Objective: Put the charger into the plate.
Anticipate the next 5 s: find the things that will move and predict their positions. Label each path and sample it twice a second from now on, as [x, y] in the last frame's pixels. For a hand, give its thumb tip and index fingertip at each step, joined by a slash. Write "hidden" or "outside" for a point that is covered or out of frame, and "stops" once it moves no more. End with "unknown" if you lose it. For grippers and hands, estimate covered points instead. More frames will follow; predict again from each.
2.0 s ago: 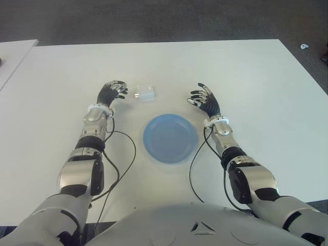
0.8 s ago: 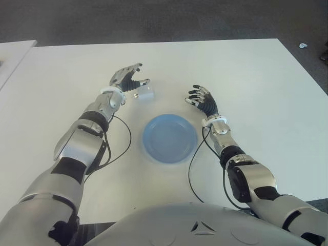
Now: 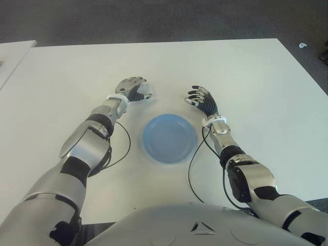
left robot hand: [152, 95]/[146, 80] [151, 99]/[145, 84] [151, 97]/[145, 84] [150, 95]/[143, 84] [150, 93]/[141, 83] [149, 93]/[140, 83] [149, 94]/[140, 84] [149, 97]/[142, 86] stops

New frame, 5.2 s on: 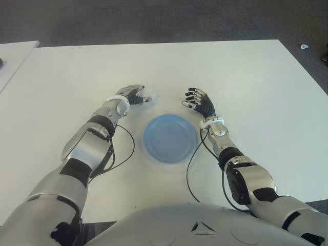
white charger: [148, 97] [148, 97] [148, 97] [148, 97] [147, 97] [147, 97] [145, 96] [142, 94] [141, 89] [145, 82] [150, 92]
left robot hand: [151, 99]/[144, 87] [151, 101]/[144, 88] [152, 103]/[144, 89] [152, 105]/[144, 89] [151, 105]/[142, 89] [150, 105]/[141, 88] [149, 105]/[139, 88] [145, 102]/[136, 85] [143, 98]/[135, 80] [147, 94]/[139, 73] [152, 104]/[146, 82]
right robot hand: [182, 103]/[189, 89] [181, 103]/[188, 89] [181, 103]/[187, 90] [182, 102]/[188, 89] [190, 97]/[197, 87] [199, 93]/[206, 84] [206, 89]/[214, 82] [211, 87]/[218, 82] [214, 86]/[221, 81] [214, 86]/[221, 81] [210, 86]/[218, 81]

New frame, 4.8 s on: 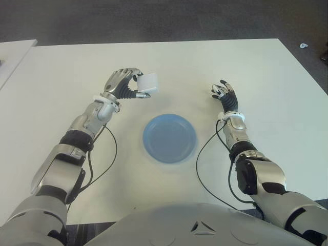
white charger: [148, 84] [155, 105] [161, 127] [162, 137] [165, 136] [164, 137] stops
blue plate: [170, 138] [170, 138] [170, 138] [170, 136] [169, 138] [168, 141] [167, 145] stops
left robot hand: [150, 96]/[142, 74] [155, 117]/[151, 94] [160, 139]/[159, 115] [159, 149]/[161, 126] [163, 148]/[164, 125] [161, 149]/[164, 124] [158, 150]/[166, 122] [157, 149]/[166, 118] [153, 141]/[161, 112] [145, 122]/[149, 100] [137, 103]/[137, 88]
right robot hand: [213, 86]/[220, 81] [206, 88]/[214, 81] [203, 88]/[211, 80] [202, 87]/[210, 80] [201, 88]/[209, 80] [201, 88]/[208, 80] [200, 88]/[207, 81] [200, 88]/[206, 81] [199, 88]/[205, 81] [198, 88]/[204, 81] [196, 88]/[203, 81]

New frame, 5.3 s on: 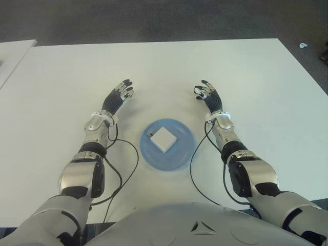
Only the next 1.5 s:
left robot hand: [133, 92]/[129, 80] [132, 91]/[128, 83] [129, 91]/[125, 84] [127, 92]/[123, 84]

